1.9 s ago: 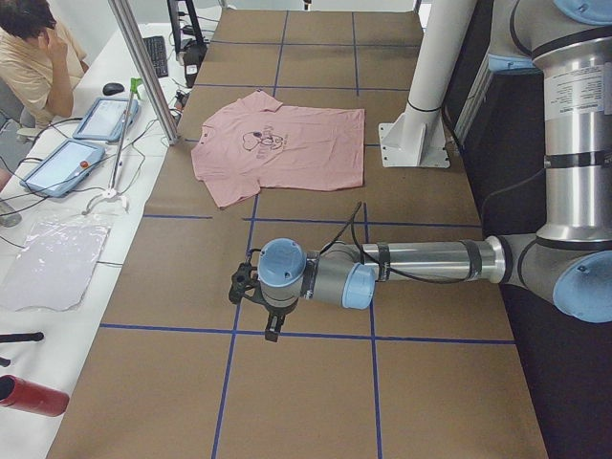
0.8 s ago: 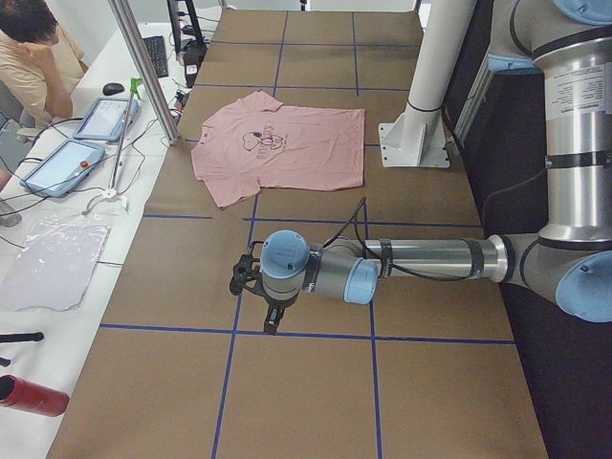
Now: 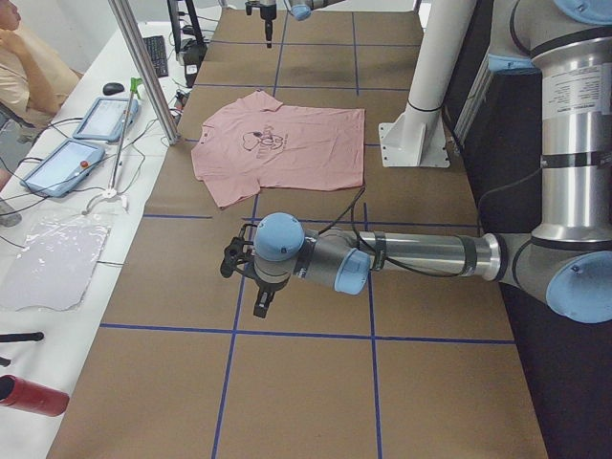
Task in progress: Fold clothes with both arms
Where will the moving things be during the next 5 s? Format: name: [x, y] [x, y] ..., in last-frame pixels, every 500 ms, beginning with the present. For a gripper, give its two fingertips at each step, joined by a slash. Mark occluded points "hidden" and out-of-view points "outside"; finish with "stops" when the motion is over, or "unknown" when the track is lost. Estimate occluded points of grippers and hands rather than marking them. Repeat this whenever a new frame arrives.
robot's right gripper: [270, 50]/[270, 43] [249, 80]/[255, 73] [253, 92]/[258, 87] [256, 93]/[259, 89] stops

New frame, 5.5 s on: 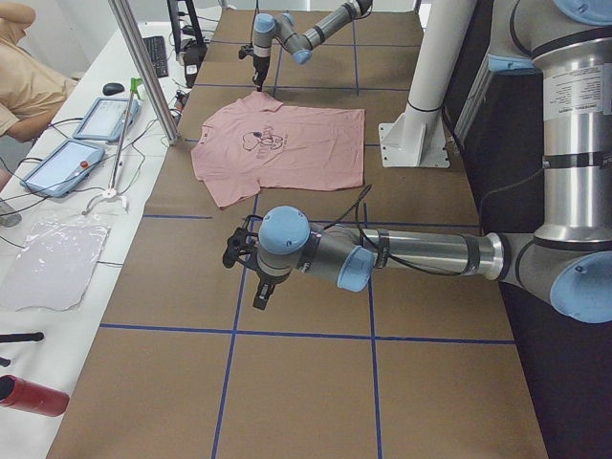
robot's left gripper: [262, 300]/[275, 268] [262, 300]/[276, 268] [263, 300]/[276, 268] [263, 300]/[276, 268] [260, 296]/[274, 264] [258, 271]/[269, 240] [246, 224]/[253, 197] [237, 207]/[241, 184] [226, 209]/[230, 189] [224, 207]/[227, 192] [220, 208]/[223, 195]
robot's right gripper: [260, 92]/[260, 92] [257, 93]/[257, 93] [254, 103]/[254, 103] [250, 114]/[250, 114] [244, 117]/[248, 115] [242, 116]/[252, 109] [260, 102]/[269, 96] [281, 79]/[289, 76] [284, 77]/[291, 73] stops

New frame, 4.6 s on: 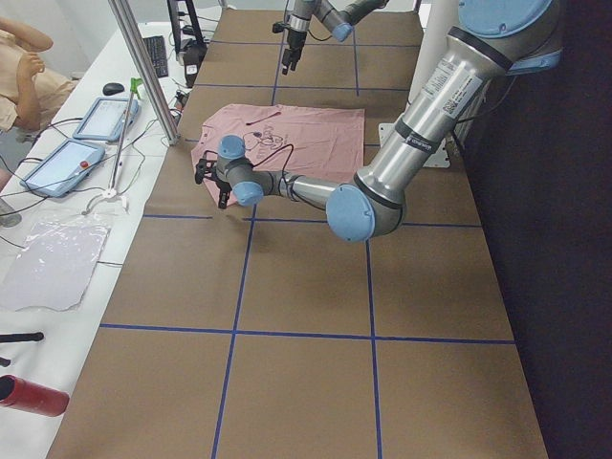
robot's left gripper: [224, 207]/[227, 193] [219, 208]/[223, 195] [221, 209]/[223, 200] [222, 205]/[222, 205] [228, 180]/[228, 180] [231, 162]/[231, 162] [227, 162]/[227, 161] [255, 153]/[255, 139] [278, 149]/[277, 135] stops
robot's right gripper: [285, 76]/[292, 72] [286, 76]/[293, 72] [286, 76]/[293, 72] [286, 75]/[293, 71] [286, 74]/[293, 71] [286, 74]/[294, 71] [287, 75]/[294, 71] [287, 76]/[294, 72] [314, 93]/[322, 90] [350, 110]/[357, 105] [357, 113]/[363, 108]

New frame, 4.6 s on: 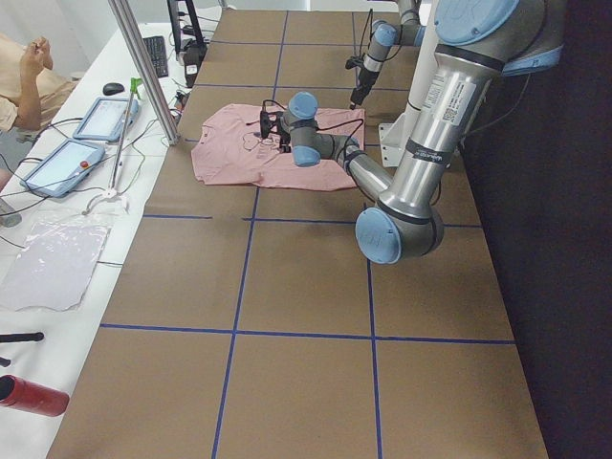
robot's left gripper: [280, 149]/[279, 134] [280, 149]/[279, 134] [280, 150]/[279, 134] [280, 151]/[279, 135] [280, 150]/[279, 134] [292, 155]/[289, 138] [308, 169]/[304, 153] [338, 172]/[331, 157] [363, 174]/[356, 162] [368, 177]/[362, 167] [369, 179]/[365, 170]
robot's right gripper: [352, 110]/[358, 106] [357, 113]/[364, 108] [359, 115]/[366, 110] [361, 115]/[366, 111] [363, 113]/[363, 113] [363, 111]/[363, 111] [363, 101]/[363, 101] stops

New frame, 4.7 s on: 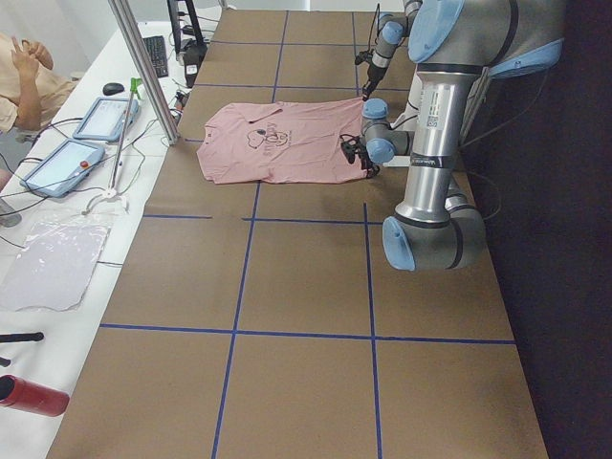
pink T-shirt: [284, 142] [284, 142] [284, 142] [284, 142] [274, 142] [265, 142] [258, 142] [252, 142] [248, 143] stops
robot's left gripper: [369, 178]/[364, 169] [369, 177]/[365, 170] [367, 175]/[366, 174] [367, 164]/[367, 164] [351, 148]/[351, 147] [300, 149]/[300, 149] [252, 151]/[251, 150] [228, 157]/[228, 156] [219, 168]/[219, 167] stops
robot's right gripper: [365, 102]/[365, 101] [365, 102]/[365, 102] [365, 102]/[365, 102] [365, 101]/[365, 100] [348, 96]/[348, 96] [301, 94]/[301, 93] [260, 87]/[260, 87] [243, 91]/[243, 91] [238, 97]/[238, 97] stops

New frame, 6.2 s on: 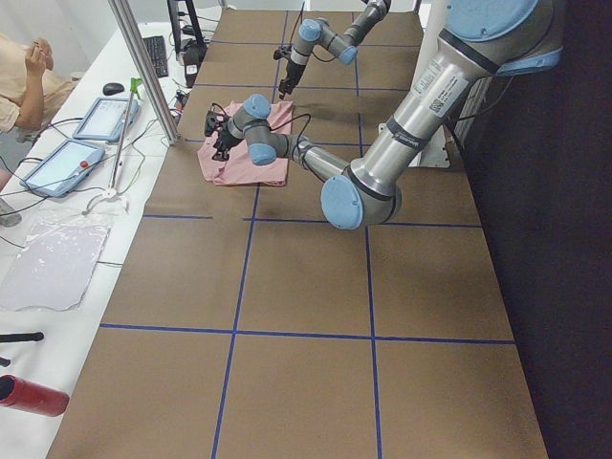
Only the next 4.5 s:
pink T-shirt: [246, 144] [246, 144] [246, 144] [246, 144] [249, 142] [270, 137] [293, 132] [316, 126] stops
robot's left gripper: [215, 159]/[216, 149] [215, 159]/[216, 148] [216, 161]/[217, 150] [216, 162]/[217, 151] [217, 163]/[218, 152] [220, 163]/[222, 151] [233, 151]/[232, 139] [258, 145]/[255, 132] [284, 148]/[280, 134] [309, 158]/[304, 147]
robot's right gripper: [282, 100]/[289, 95] [289, 104]/[297, 99] [291, 107]/[298, 102] [292, 106]/[294, 104] [297, 102]/[297, 102] [324, 92]/[324, 92] [369, 94]/[369, 94] [381, 98]/[384, 94] [365, 95]/[372, 88] [357, 95]/[364, 90]

